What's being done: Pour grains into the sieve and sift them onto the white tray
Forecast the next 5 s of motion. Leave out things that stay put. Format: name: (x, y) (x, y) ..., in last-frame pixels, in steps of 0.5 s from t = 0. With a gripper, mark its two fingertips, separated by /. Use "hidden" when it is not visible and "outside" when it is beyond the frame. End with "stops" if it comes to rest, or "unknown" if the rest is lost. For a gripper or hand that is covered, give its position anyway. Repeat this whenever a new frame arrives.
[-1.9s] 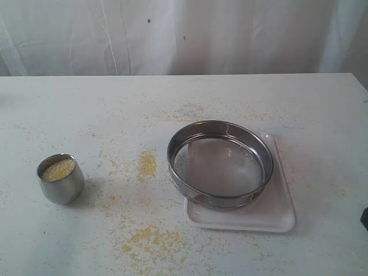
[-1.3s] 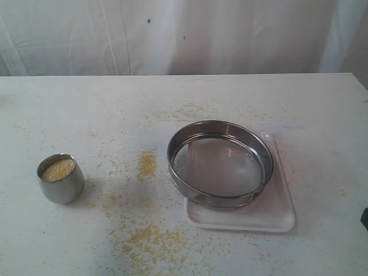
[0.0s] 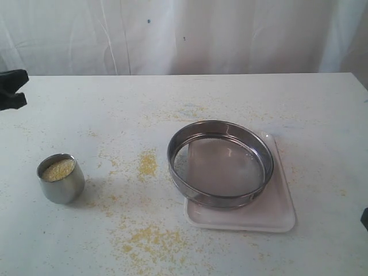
small steel cup: (61, 179) (61, 179) (61, 179) (61, 179) (61, 179) (60, 178) (59, 173) (59, 166) (60, 161) (61, 156) (62, 153)
yellow and white grains: (59, 171) (59, 171) (59, 171) (59, 171) (59, 171) (58, 171) (57, 167) (57, 160) (58, 155) (59, 149) (60, 146)
robot's left gripper: outside outside/(1, 145) (5, 134)/(26, 145) (13, 123)/(34, 151) (43, 141)/(59, 172) (39, 154)/(57, 183) (37, 163)/(59, 187) (35, 158)/(61, 175) (35, 152)/(63, 165) (37, 148)/(60, 159) (36, 144)/(60, 157)

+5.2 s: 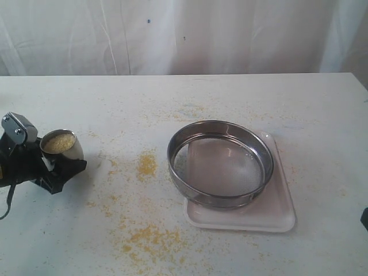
small steel cup: (62, 151) (82, 108) (128, 118) (175, 129) (213, 137) (218, 131) (214, 125) (230, 112) (201, 105) (103, 110) (109, 121)
round steel sieve: (220, 164) (220, 164) (217, 165) (214, 165) (210, 165) (204, 166) stops
white rectangular tray: (237, 182) (237, 182) (234, 183) (231, 183) (227, 184) (220, 185) stops
yellow and white grains: (60, 144) (79, 101) (130, 125) (181, 149) (221, 170) (217, 176) (213, 176) (213, 173) stops
robot's left gripper: (36, 141)/(60, 152) (56, 98)/(79, 109) (143, 75)/(166, 100) (173, 86)/(183, 121) (189, 100)/(177, 133) (206, 85)/(184, 113) (200, 86)/(167, 97) (220, 75)/(183, 85) (173, 40)/(179, 83) (61, 96)/(95, 108) (71, 110)/(101, 112)

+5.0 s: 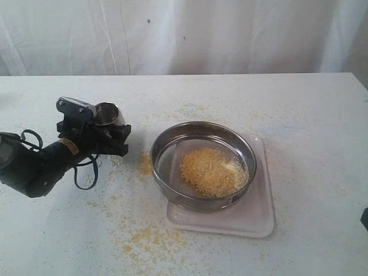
small steel cup: (109, 121) (107, 126) stops
robot's left gripper: (71, 110)/(101, 112) (67, 110)/(104, 113) (60, 80)/(100, 87) outside/(13, 19) outside outside outside outside outside outside outside

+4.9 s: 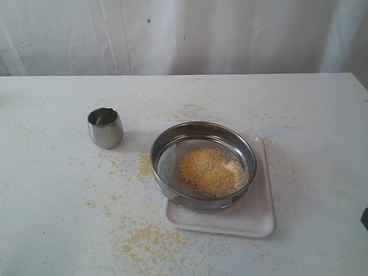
robot's right gripper: (367, 216)/(367, 216) (367, 216)/(367, 216) outside outside outside outside outside (351, 134)/(351, 134) (291, 136)/(291, 136) (263, 124)/(264, 124) (234, 152)/(256, 149)

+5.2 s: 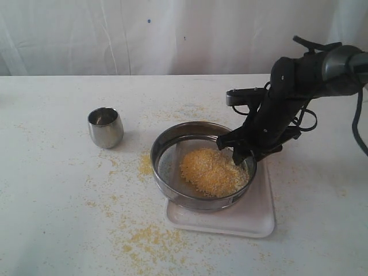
round steel sieve: (204, 166) (210, 167) (230, 165) (232, 165) (227, 159) (220, 156) (213, 154) (216, 160) (220, 170) (221, 172) (223, 164)
white rectangular tray: (220, 185) (222, 184) (231, 183) (232, 183) (226, 182) stops
yellow and white grains: (213, 172) (222, 172) (240, 170) (240, 171) (231, 166) (226, 164) (222, 163) (222, 168) (225, 174) (227, 177) (227, 176)
robot's right gripper: (235, 161)/(255, 158) (252, 157)/(254, 156) (273, 152)/(275, 151) (267, 146)/(269, 146) (262, 148)/(264, 148) (252, 142)/(253, 141) (252, 150)/(253, 150) (255, 154)/(257, 154) (258, 146)/(260, 146) (260, 157)/(262, 157) (264, 150)/(266, 150)

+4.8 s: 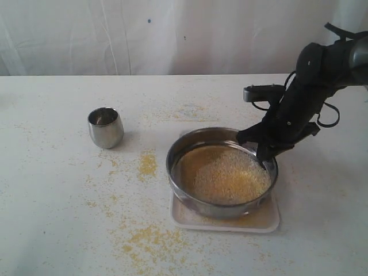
round steel sieve: (222, 172) (225, 151) (217, 137) (215, 151) (214, 162) (213, 161) (217, 159) (218, 160) (218, 161) (217, 162) (220, 159)
robot's right gripper: (262, 159)/(264, 158) (264, 144)/(266, 144) (258, 137)/(260, 137) (256, 146)/(258, 146) (255, 139)/(257, 139) (254, 148)/(256, 148) (257, 146)/(258, 146) (259, 149)/(261, 149) (258, 135)/(260, 135) (258, 153)/(260, 153) (261, 149)/(263, 149)

